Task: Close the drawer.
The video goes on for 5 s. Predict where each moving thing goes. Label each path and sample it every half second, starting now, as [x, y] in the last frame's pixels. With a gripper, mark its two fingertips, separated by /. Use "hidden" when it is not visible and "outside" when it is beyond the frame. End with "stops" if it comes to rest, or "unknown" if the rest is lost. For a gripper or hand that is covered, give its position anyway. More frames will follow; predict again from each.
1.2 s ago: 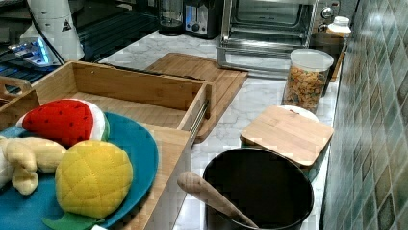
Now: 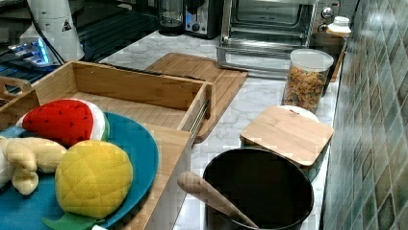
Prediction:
wooden drawer: [120, 107] [120, 107] [120, 107] [120, 107] [120, 107] [118, 109] [106, 119] [94, 130] [75, 149] [66, 157] [66, 157]
robot gripper: [191, 13]/[195, 14] [189, 23]/[195, 24] [179, 40]/[185, 41] [156, 66]/[160, 67] [149, 74]/[153, 75] [145, 78]/[150, 79] [138, 87]/[142, 87] [130, 95]/[135, 96] [110, 112]/[115, 113] [100, 120]/[106, 121] [101, 120]/[106, 122]

